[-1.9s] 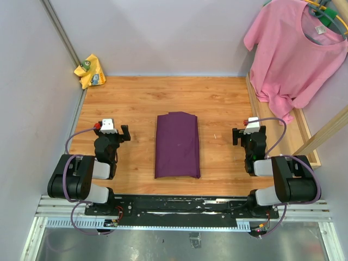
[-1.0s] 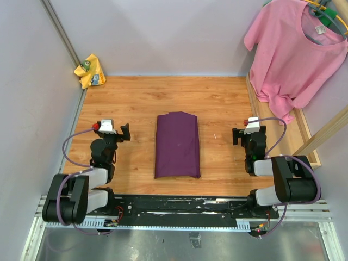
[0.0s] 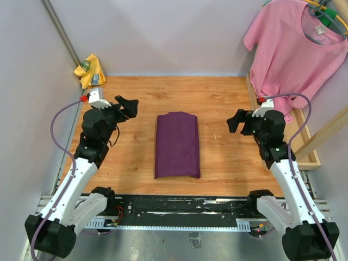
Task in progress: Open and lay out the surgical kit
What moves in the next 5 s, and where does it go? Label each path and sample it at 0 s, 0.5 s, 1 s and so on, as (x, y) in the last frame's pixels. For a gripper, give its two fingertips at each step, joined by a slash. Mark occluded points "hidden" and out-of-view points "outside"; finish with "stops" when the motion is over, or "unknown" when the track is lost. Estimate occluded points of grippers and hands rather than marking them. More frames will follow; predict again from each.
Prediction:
purple cloth wrap: (177, 145) (177, 145) (177, 145) (177, 145) (177, 145) (177, 145) (177, 143) (178, 136) (173, 123) (170, 114) (170, 114)
robot's left gripper: (121, 105)/(137, 100) (128, 126)/(142, 119) (138, 133)/(152, 127) (150, 137)/(157, 135) (156, 148)/(163, 146) (158, 150)/(167, 148) (162, 149)/(165, 148) (164, 136)/(167, 136) (158, 122)/(161, 121) (154, 118)/(159, 116) (147, 108)/(157, 104)
robot's right gripper: (228, 120)/(246, 120) (206, 133)/(220, 131) (194, 141)/(207, 139) (195, 148)/(203, 147) (190, 156)/(199, 155) (187, 158)/(196, 157) (186, 158)/(192, 157) (186, 148)/(192, 148) (180, 130)/(186, 130) (177, 125)/(184, 125) (178, 116)/(189, 116)

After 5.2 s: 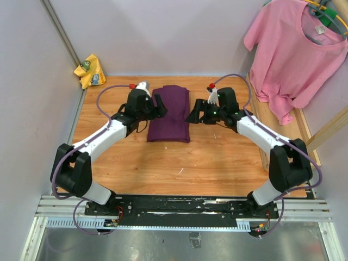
purple cloth wrap: (170, 114) (170, 114) (170, 114) (170, 114) (164, 115) (154, 116) (150, 116) stops
robot's left gripper: (153, 112)/(166, 110) (170, 124)/(185, 126) (176, 131)/(185, 133) (178, 130)/(179, 130) (139, 113)/(139, 113) (109, 132)/(117, 127) (109, 129)/(122, 120) (113, 131)/(125, 123) (115, 131)/(128, 123) stops
robot's right gripper: (186, 120)/(197, 121) (203, 134)/(214, 135) (206, 138)/(216, 140) (207, 138)/(216, 140) (206, 135)/(215, 138) (205, 137)/(214, 139) (185, 134)/(197, 131) (159, 131)/(169, 125) (160, 135)/(167, 129) (157, 137)/(166, 130) (158, 137)/(163, 133)

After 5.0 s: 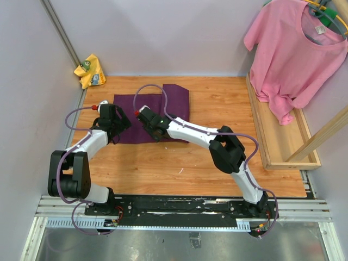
purple cloth wrap: (150, 116) (151, 116) (155, 118) (163, 118) (167, 118) stops
robot's left gripper: (116, 131)/(128, 123) (116, 131)/(128, 123) (116, 132)/(128, 125) (115, 131)/(128, 123) (115, 130)/(128, 122) (117, 122)/(133, 114) (122, 104)/(138, 96) (135, 104)/(147, 94) (143, 98)/(151, 88) (144, 92)/(154, 83) (147, 96)/(157, 90)
robot's right gripper: (158, 137)/(162, 133) (167, 132)/(167, 131) (207, 127)/(207, 127) (217, 134)/(218, 134) (223, 132)/(228, 135) (219, 125)/(231, 130) (215, 119)/(230, 124) (206, 106)/(220, 111) (202, 110)/(214, 115) (200, 109)/(212, 113) (200, 111)/(211, 115)

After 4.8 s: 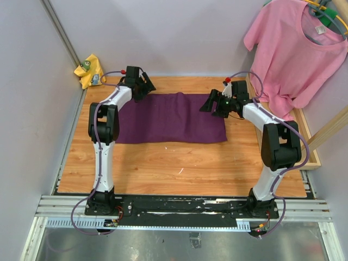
robot's left gripper: (145, 96)/(155, 89) (151, 98)/(158, 95) (153, 97)/(155, 96) (154, 95)/(154, 95) (151, 94)/(158, 91) (152, 97)/(160, 94) (155, 96)/(158, 95) (152, 98)/(159, 95) (147, 100)/(157, 96) (144, 93)/(156, 89) (149, 101)/(160, 97)
robot's right gripper: (200, 110)/(211, 114) (199, 112)/(210, 117) (194, 105)/(203, 108) (187, 100)/(196, 102) (183, 97)/(193, 99) (181, 100)/(189, 101) (182, 101)/(183, 101) (183, 100)/(183, 101) (181, 99)/(182, 99) stops

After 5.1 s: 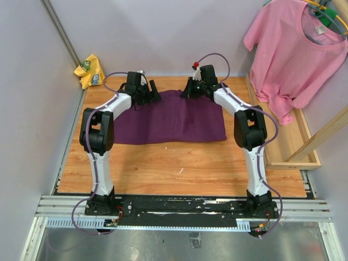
purple cloth wrap: (167, 117) (167, 117) (167, 123) (166, 127) (165, 128) (165, 130) (163, 146) (156, 162) (157, 162) (159, 161) (161, 154)
steel tray with surgical instruments: hidden (166, 115) (165, 118) (164, 121) (163, 122) (163, 126) (163, 143) (156, 162) (155, 161) (152, 158) (154, 149)
robot's left gripper: (149, 102)/(161, 98) (154, 103)/(155, 103) (151, 105)/(151, 105) (149, 109)/(149, 109) (144, 106)/(148, 105) (141, 103)/(146, 100) (135, 99)/(141, 96) (134, 103)/(140, 100) (134, 117)/(140, 115) (139, 132)/(139, 132) (142, 124)/(142, 124)
robot's right gripper: (181, 96)/(181, 97) (179, 97)/(180, 97) (178, 100)/(179, 100) (178, 104)/(178, 104) (178, 105)/(178, 105) (177, 106)/(178, 106) (174, 131)/(175, 131) (170, 151)/(171, 150) (171, 152)/(172, 152) (166, 144)/(166, 144) (170, 135)/(170, 135)

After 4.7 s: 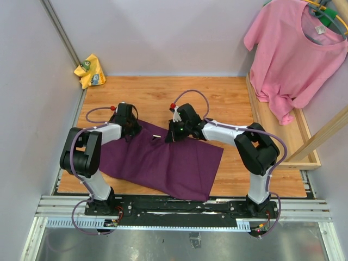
purple cloth wrap: (159, 160) (162, 148) (164, 135) (166, 121) (165, 122) (166, 125) (167, 129) (169, 132) stops
steel tray with surgical instruments: (151, 156) (154, 148) hidden hidden (162, 119) stops
robot's left gripper: (140, 129)/(140, 129) (143, 119)/(143, 119) (145, 104)/(145, 104) (142, 101)/(143, 101) (132, 86)/(136, 83) (130, 103)/(133, 99) (127, 106)/(130, 102) (125, 116)/(129, 113) (126, 121)/(130, 118) (126, 127)/(130, 124) (128, 132)/(132, 129)
robot's right gripper: (167, 141)/(167, 141) (172, 128)/(173, 128) (179, 108)/(179, 108) (180, 100)/(180, 100) (175, 113)/(175, 113) (173, 163)/(173, 163) (184, 183)/(184, 182) (194, 192)/(198, 189) (188, 165)/(203, 162) (174, 150)/(190, 152) (167, 146)/(182, 153)

